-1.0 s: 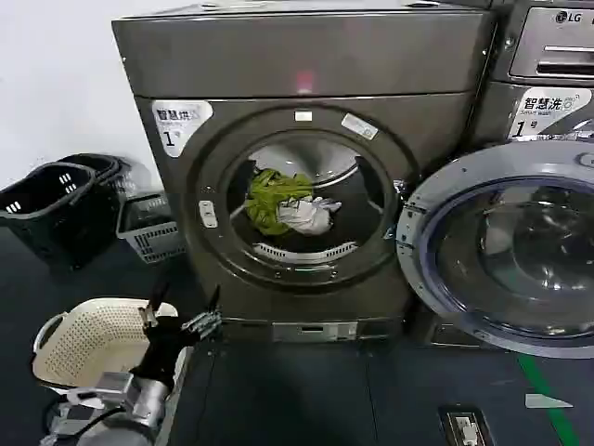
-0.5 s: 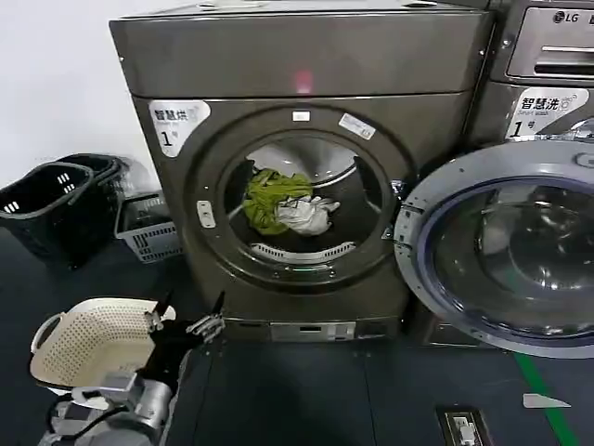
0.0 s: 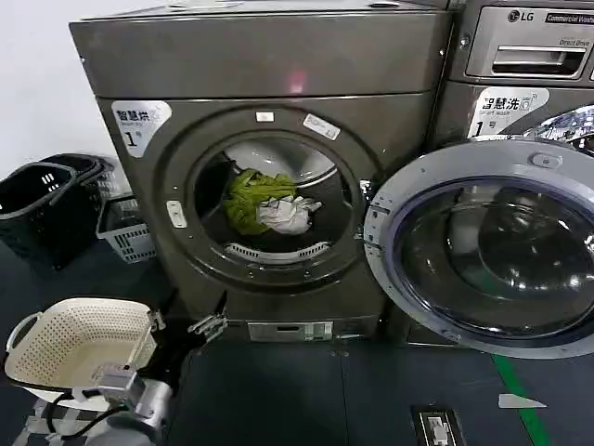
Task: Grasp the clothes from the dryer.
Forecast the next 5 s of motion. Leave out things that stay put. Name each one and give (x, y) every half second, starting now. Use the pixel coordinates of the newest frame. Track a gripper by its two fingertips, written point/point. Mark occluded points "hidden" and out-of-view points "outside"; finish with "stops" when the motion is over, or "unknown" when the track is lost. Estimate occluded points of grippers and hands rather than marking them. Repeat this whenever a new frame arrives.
white garment: (288, 215) (272, 216) (273, 216) (274, 224) (273, 233) (273, 245) (271, 258) (269, 274) stops
green garment: (255, 200) (239, 201) (240, 201) (240, 209) (238, 217) (233, 229) (226, 242) (222, 257) stops
black two-finger gripper: (176, 288)/(226, 291) (183, 286)/(232, 293) (186, 284)/(234, 293) (187, 281)/(238, 287) (187, 282)/(237, 288) (184, 286)/(233, 293) (184, 283)/(235, 289) (186, 281)/(237, 287) (195, 260)/(243, 267) (209, 251)/(249, 260) (221, 259)/(254, 269)

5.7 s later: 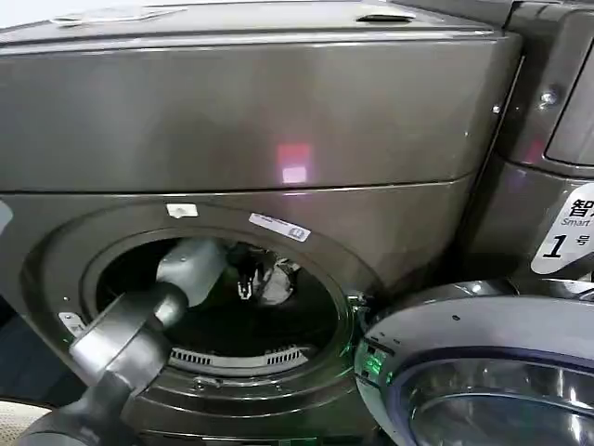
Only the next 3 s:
white garment: (267, 277) (267, 277) (269, 269) (267, 256) (258, 251) (259, 265) (255, 268)
green garment: (220, 260) (220, 260) (226, 261) (237, 263) (252, 272) (252, 279) (252, 281)
black two-finger gripper: (239, 270)/(261, 282) (246, 271)/(259, 278) (251, 261)/(262, 267) (253, 247)/(263, 251) (245, 241)/(256, 244) (239, 252)/(251, 255) (237, 256)/(248, 258)

